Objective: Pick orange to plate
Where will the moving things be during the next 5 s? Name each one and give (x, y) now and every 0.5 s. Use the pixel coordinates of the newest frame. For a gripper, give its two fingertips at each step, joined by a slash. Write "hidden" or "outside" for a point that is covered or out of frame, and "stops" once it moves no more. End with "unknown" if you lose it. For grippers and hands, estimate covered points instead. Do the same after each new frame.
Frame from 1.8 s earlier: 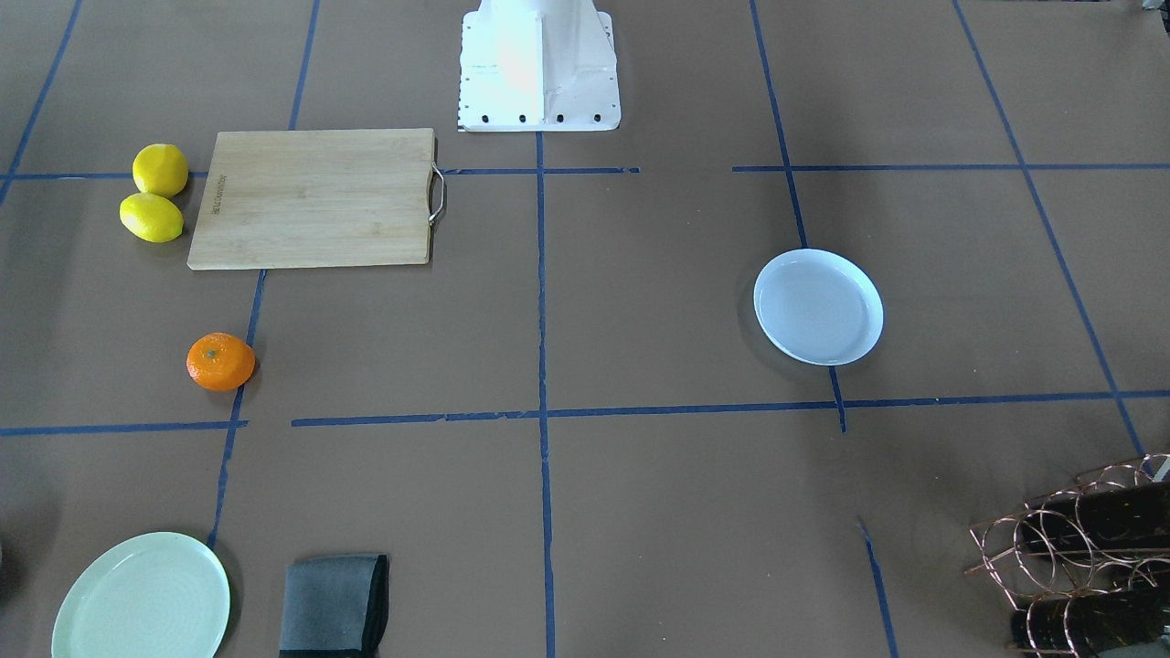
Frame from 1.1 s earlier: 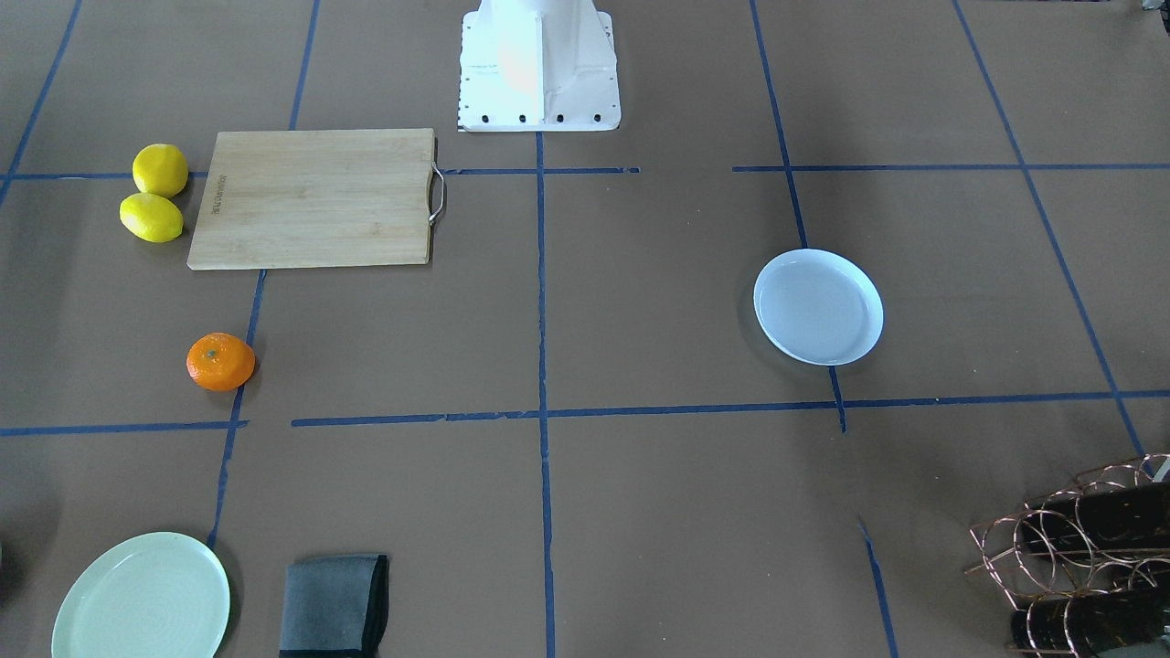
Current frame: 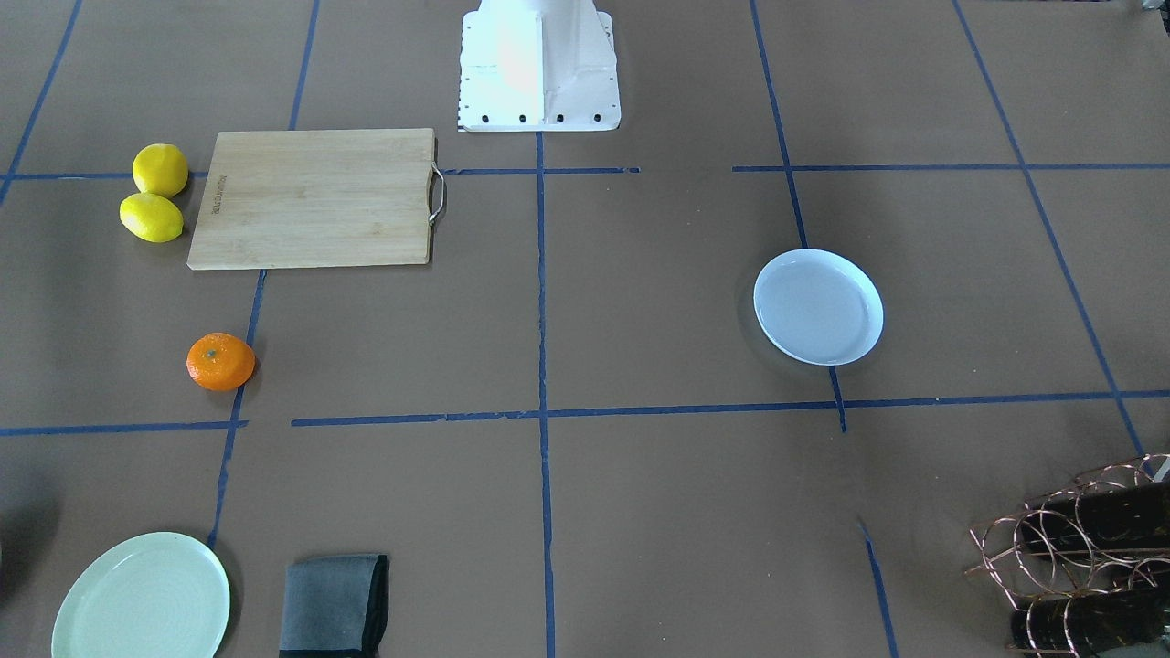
pale blue plate: (817, 307) (817, 307) (817, 307) (817, 307) (817, 307) (795, 312) (729, 326) (662, 339) (603, 347) (562, 339) (536, 334)
robot's left gripper: outside (1132, 285)/(1060, 258) (984, 297)/(932, 290) (925, 309)/(882, 308) (902, 319)/(861, 319) (883, 323)/(866, 323) (865, 319)/(862, 319) (788, 340)/(786, 339) (649, 346)/(647, 346) (605, 333)/(603, 333) (611, 327)/(587, 327)

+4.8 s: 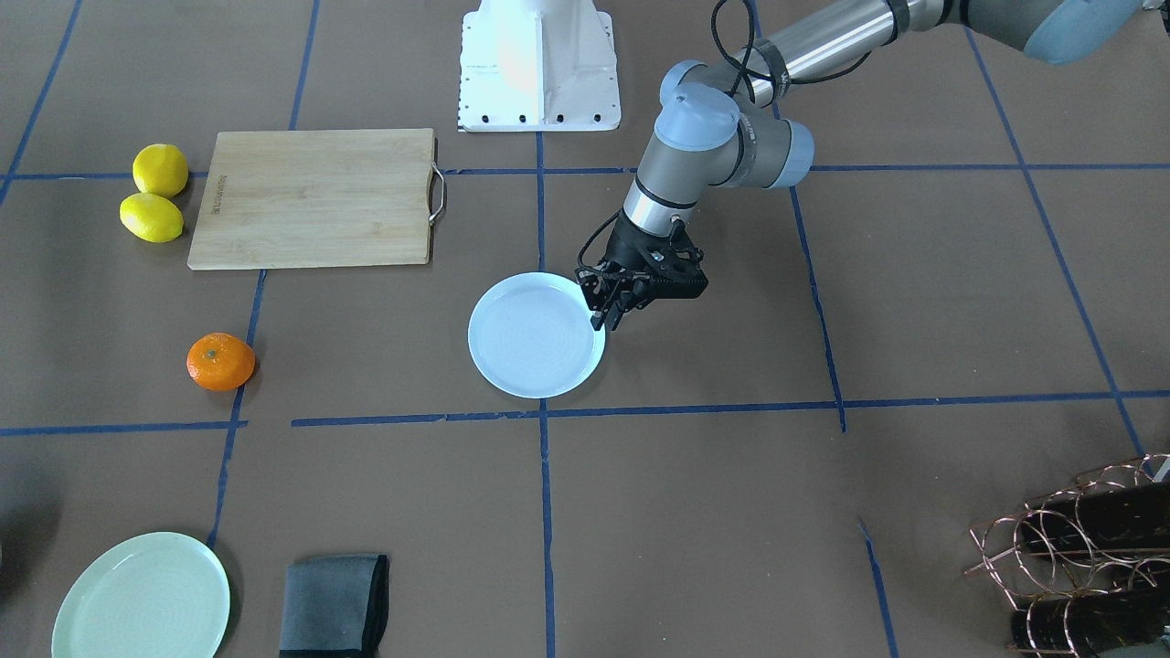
orange: (219, 362) (219, 362) (219, 362) (219, 362) (219, 362) (219, 362) (219, 362) (219, 362) (219, 362) (257, 359) (336, 353)
robot's left gripper: (602, 329)/(596, 329) (648, 322)/(592, 319) (844, 316)/(768, 302) outside/(1092, 282) outside outside stops
robot's right gripper: outside outside outside outside (35, 284)/outside (179, 304)/(101, 329) (236, 328)/(162, 349) (247, 341)/(175, 360) (254, 350)/(183, 369) (257, 359)/(199, 375) (331, 362)/(273, 378)

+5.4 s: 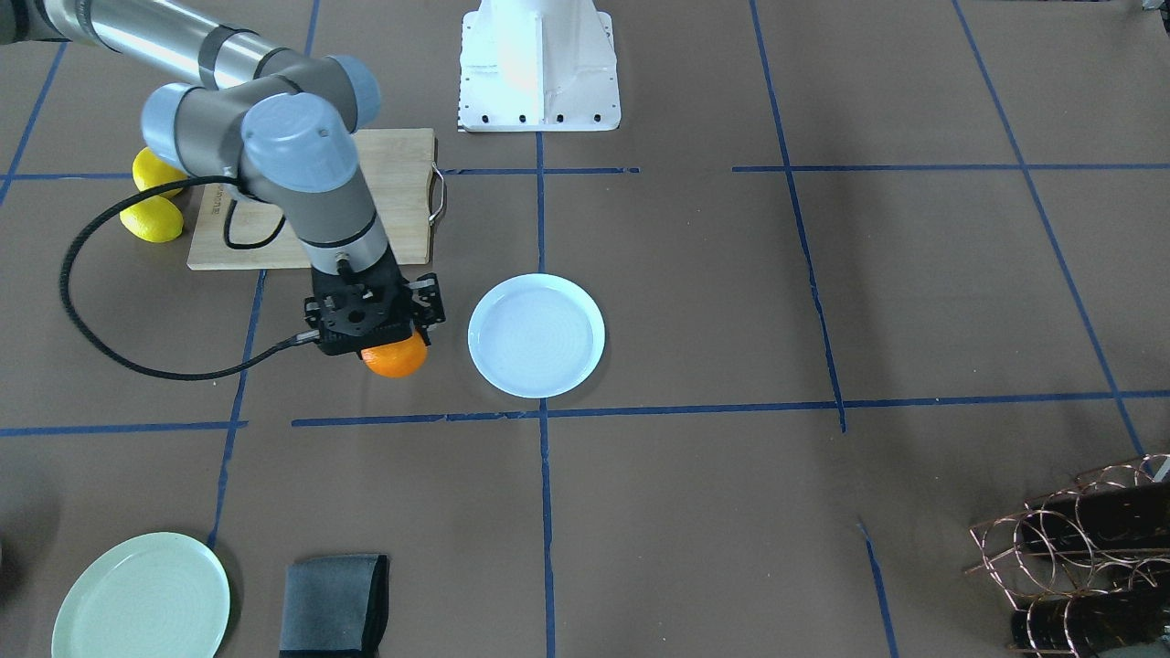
orange: (393, 349) (451, 345) (508, 340) (537, 339) stops
robot's right gripper: (439, 342)/(382, 354) (549, 344)/(495, 349) (561, 340)/(510, 344) (569, 336)/(504, 342) (483, 343)/(405, 358) (147, 339)/(45, 378) outside outside outside stops

